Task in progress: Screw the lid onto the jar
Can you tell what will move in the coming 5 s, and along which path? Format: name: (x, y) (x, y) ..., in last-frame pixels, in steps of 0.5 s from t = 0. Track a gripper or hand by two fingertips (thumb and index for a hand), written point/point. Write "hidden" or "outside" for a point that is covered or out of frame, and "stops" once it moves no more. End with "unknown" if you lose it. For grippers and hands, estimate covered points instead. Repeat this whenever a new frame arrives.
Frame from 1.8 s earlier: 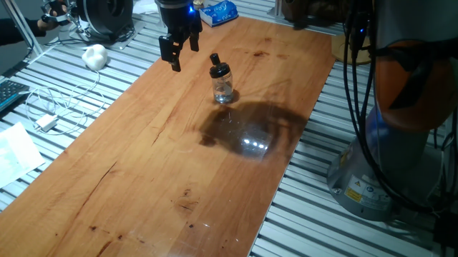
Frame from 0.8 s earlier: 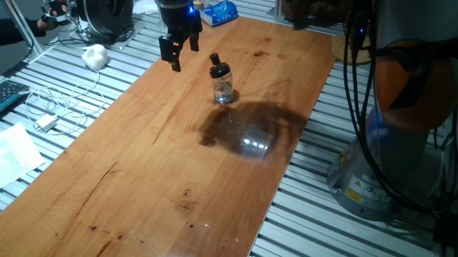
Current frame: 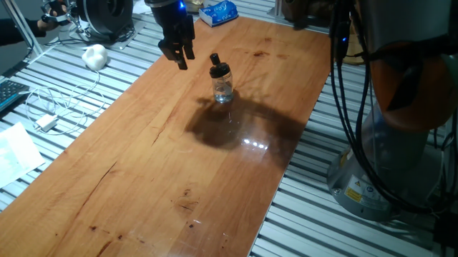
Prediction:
hand on the left: (54, 14)/(64, 9) (54, 14)/(64, 9) (54, 14)/(63, 9) (54, 14)/(64, 9) (49, 9)/(58, 5) (42, 4)/(50, 2) (31, 4)/(38, 1) (29, 3)/(36, 1) outside outside outside
gripper: (184, 67)/(191, 58) (187, 64)/(189, 62) (188, 63)/(188, 63) (188, 63)/(188, 63) (188, 63)/(188, 63) (188, 64)/(188, 64) (187, 63)/(187, 63) (185, 63)/(189, 59) (182, 54)/(192, 45) (197, 52)/(207, 43) (207, 47)/(216, 40)

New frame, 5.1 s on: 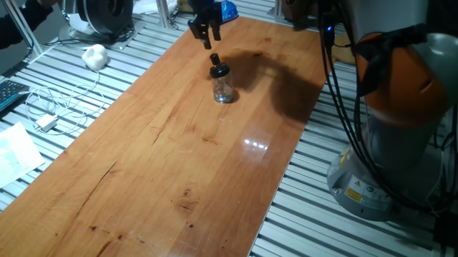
hand on the right: outside outside outside outside outside outside outside (242, 81)/(223, 71) (235, 89)/(208, 81) (235, 89)/(213, 80) (235, 89)/(213, 81)
gripper: (209, 47)/(217, 40) (208, 43)/(217, 36) (206, 50)/(216, 43) (208, 60)/(218, 53) (210, 59)/(219, 53) (212, 58)/(217, 54) (213, 54)/(218, 50) (214, 52)/(218, 48) (214, 53)/(218, 48) (214, 55)/(218, 51) (218, 56)/(222, 51)

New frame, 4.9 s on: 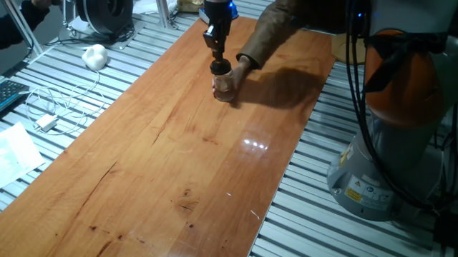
gripper: (216, 56)/(220, 51) (221, 56)/(224, 52) (221, 57)/(225, 52) (220, 57)/(224, 53) (220, 58)/(225, 53) (220, 59)/(225, 55) (220, 60)/(226, 56) (221, 60)/(228, 57) stops

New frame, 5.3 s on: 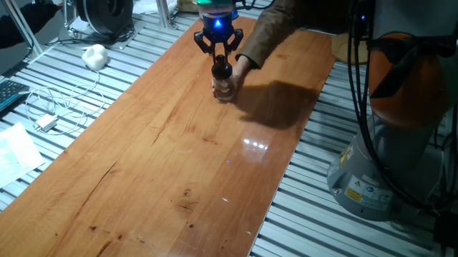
hand on the left: (51, 3)/(62, 4) (51, 3)/(62, 4) (49, 3)/(59, 4) (42, 4)/(52, 4) (41, 4)/(52, 4) (39, 4)/(51, 4) (39, 5)/(50, 4) stops
gripper: (215, 60)/(225, 60) (211, 60)/(227, 58) (210, 60)/(226, 57) (212, 60)/(220, 57) (213, 60)/(221, 56) (214, 60)/(221, 55) (211, 62)/(223, 50) (211, 66)/(221, 52) (218, 64)/(225, 49) (223, 63)/(225, 48) (224, 63)/(224, 56)

